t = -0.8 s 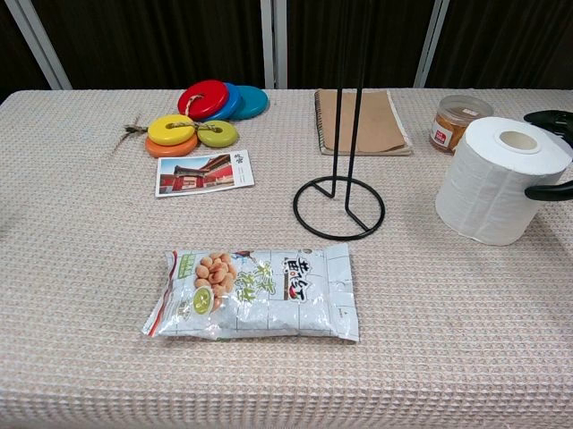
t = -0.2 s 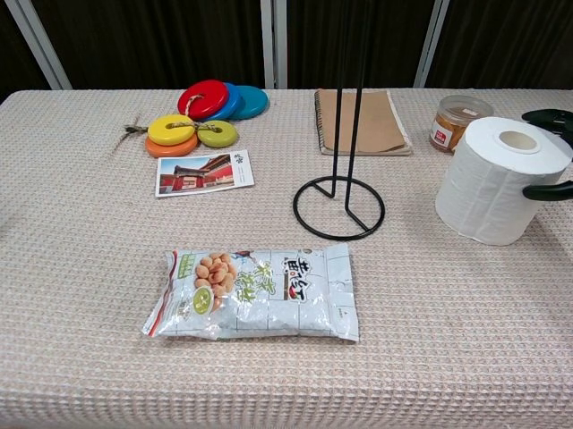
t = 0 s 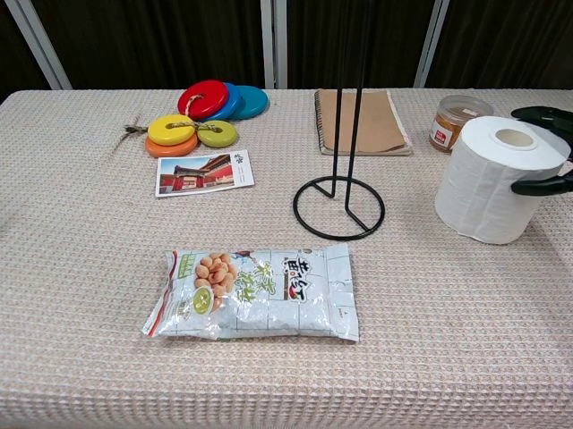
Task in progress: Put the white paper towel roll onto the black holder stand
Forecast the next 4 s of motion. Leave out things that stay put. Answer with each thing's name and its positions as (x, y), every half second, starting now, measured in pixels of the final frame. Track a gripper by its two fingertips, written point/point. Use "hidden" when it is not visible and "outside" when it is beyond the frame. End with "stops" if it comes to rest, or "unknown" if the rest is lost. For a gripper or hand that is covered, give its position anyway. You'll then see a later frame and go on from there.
white paper towel roll: (500, 179) (501, 169) (506, 101) (512, 9) (374, 2) (363, 23) (358, 107) (356, 166) (356, 166)
black robot gripper: (512, 187)/(512, 113) (510, 169)/(509, 105) (509, 158)/(507, 101) outside outside outside outside (483, 55)/(491, 0) outside

